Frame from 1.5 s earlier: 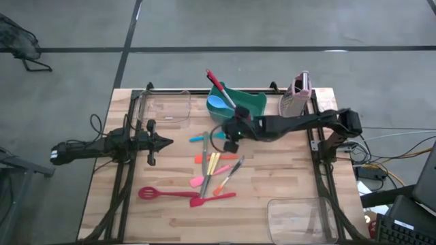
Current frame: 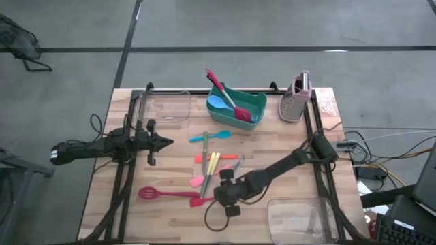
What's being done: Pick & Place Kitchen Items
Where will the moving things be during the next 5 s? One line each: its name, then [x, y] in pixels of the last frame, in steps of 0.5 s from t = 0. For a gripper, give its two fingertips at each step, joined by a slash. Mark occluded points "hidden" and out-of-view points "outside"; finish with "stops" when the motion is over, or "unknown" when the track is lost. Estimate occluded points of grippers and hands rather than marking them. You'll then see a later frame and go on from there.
robot's right gripper: [219, 198]/[218, 191] [222, 200]/[221, 192] [224, 197]/[224, 195] [220, 199]/[220, 199] [206, 205]/[206, 202] [203, 206]/[203, 196] [205, 205]/[205, 197] [207, 201]/[207, 201] [210, 208]/[210, 207] [226, 203]/[226, 202] [232, 202]/[232, 193]

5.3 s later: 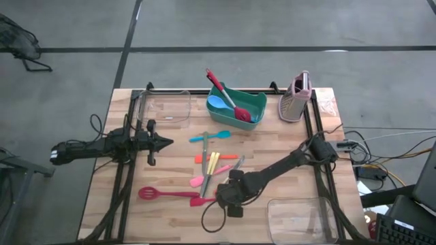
red silicone spatula: [213, 199] [213, 199] [213, 198] [210, 201] [207, 202] [207, 201] [207, 201] [206, 202] stops
robot's right gripper: [230, 200]/[230, 192] [227, 201]/[228, 195] [229, 202]/[229, 198] [227, 203]/[227, 201] [223, 203]/[223, 202] [226, 205]/[226, 203] [222, 206]/[222, 196] [223, 203]/[223, 201] [219, 208]/[219, 207] [219, 206]/[219, 206] [219, 208]/[218, 199]

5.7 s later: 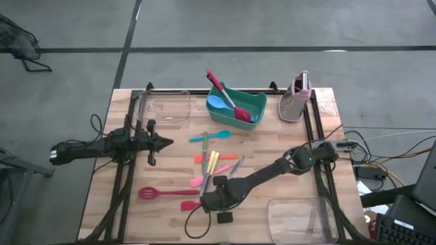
red silicone spatula: [204, 204] [204, 204] [204, 206] [204, 208] [204, 211] [203, 210] [202, 209] [199, 211] stops
robot's right gripper: [221, 205]/[221, 203] [220, 206]/[220, 205] [219, 207]/[219, 206] [217, 207]/[217, 207] [213, 214]/[213, 210] [217, 211]/[217, 204] [214, 211]/[214, 209] [213, 209]/[213, 209] [208, 215]/[208, 214] [195, 219]/[194, 210] [185, 219]/[183, 209]

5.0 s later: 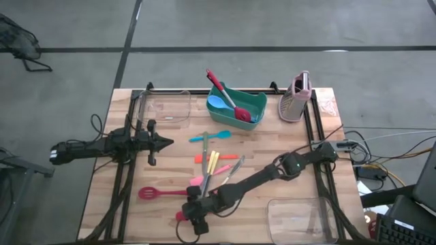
red silicone spatula: [199, 213] [199, 213] [199, 212] [198, 211] [203, 213] [223, 219] [253, 228] [279, 233] [289, 226] [300, 219] [298, 217]
robot's right gripper: [185, 219]/[183, 209] [183, 224]/[180, 211] [185, 220]/[183, 209] [186, 216]/[185, 213] [189, 217]/[188, 213] [208, 220]/[208, 217] [249, 219]/[249, 215] [269, 233]/[269, 229] [287, 225]/[288, 221] [286, 215]/[287, 211] [284, 215]/[289, 206]

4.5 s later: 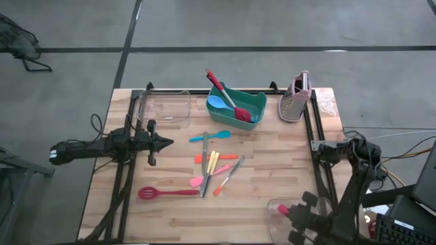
robot's left gripper: [173, 141]/[173, 142] [173, 141]/[173, 142] [173, 141]/[173, 142] [173, 141]/[173, 142] [173, 141]/[173, 142] [173, 141]/[173, 142] [173, 141]/[173, 142] [173, 141]/[173, 142] [172, 139]/[172, 140] [160, 124]/[160, 125] [189, 133]/[189, 134]
robot's right gripper: [286, 215]/[287, 211] [284, 215]/[289, 206] [270, 199]/[274, 192] [238, 180]/[238, 180] [226, 173]/[225, 173] [249, 154]/[249, 154] [270, 150]/[270, 150] [276, 152]/[276, 152] stops

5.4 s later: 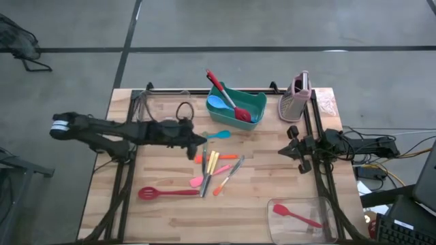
red slotted spoon: [168, 193] [168, 193] [168, 193] [168, 193] [168, 193] [168, 193] [168, 193] [161, 191] stops
robot's left gripper: [205, 138]/[205, 139] [218, 148]/[223, 155] [216, 153]/[222, 161] [215, 154]/[221, 162] [216, 159]/[220, 164] [219, 159]/[222, 164] [218, 160]/[221, 165] [218, 161]/[220, 163] [221, 162]/[221, 162] [224, 159]/[225, 162] [222, 157]/[226, 164]

